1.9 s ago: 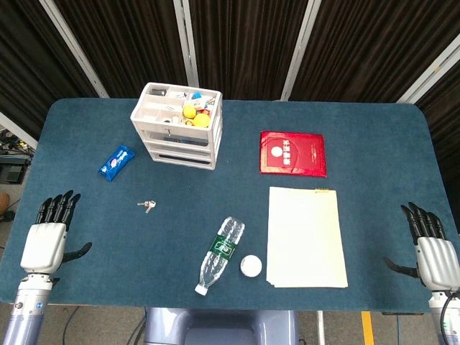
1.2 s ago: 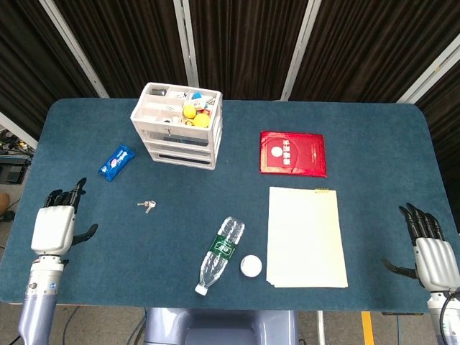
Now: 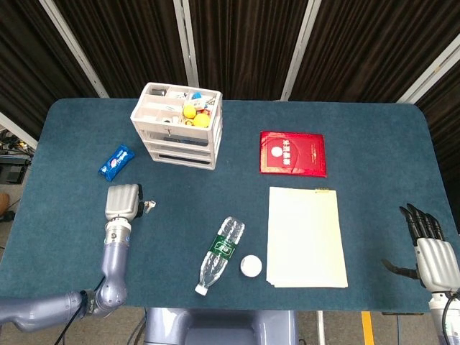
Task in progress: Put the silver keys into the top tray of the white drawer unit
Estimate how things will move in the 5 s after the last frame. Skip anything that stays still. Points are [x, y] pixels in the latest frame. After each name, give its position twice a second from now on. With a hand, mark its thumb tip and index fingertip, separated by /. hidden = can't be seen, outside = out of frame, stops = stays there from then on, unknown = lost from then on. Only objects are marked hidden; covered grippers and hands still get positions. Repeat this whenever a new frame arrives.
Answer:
left robot hand: [142, 203]/[139, 189] [148, 202]/[145, 188] [148, 203]/[144, 190] [149, 204]/[146, 192] [150, 205]/[147, 193] [151, 205]/[148, 194] [150, 204]/[147, 194] [151, 202]/[148, 192] [153, 196]/[150, 186] [160, 177]/[157, 165] [167, 158]/[165, 143]

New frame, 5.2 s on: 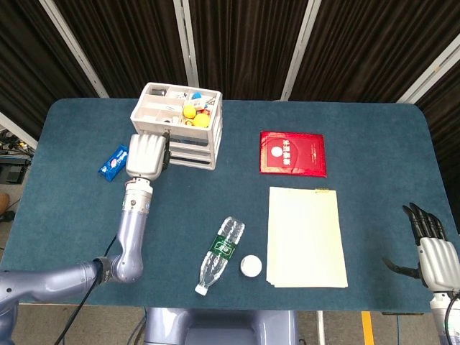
left robot hand: [170, 152]/[167, 136] [168, 146]/[166, 130] [170, 143]/[168, 128] [173, 144]/[172, 129] [171, 142]/[175, 128] [158, 139]/[163, 126] [160, 140]/[164, 127] [161, 139]/[165, 125] [162, 139]/[166, 123] [165, 139]/[168, 123] [167, 138]/[170, 122]

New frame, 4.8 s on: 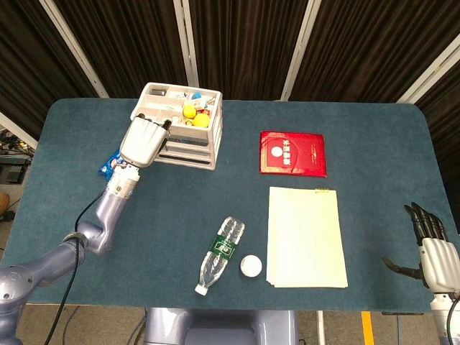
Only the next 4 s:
left robot hand: [167, 138]/[170, 122] [167, 137]/[170, 121] [170, 137]/[173, 121] [171, 136]/[174, 120] [170, 135]/[172, 117] [170, 135]/[173, 115] [172, 134]/[173, 111] [162, 149]/[158, 127] [121, 201]/[111, 162]

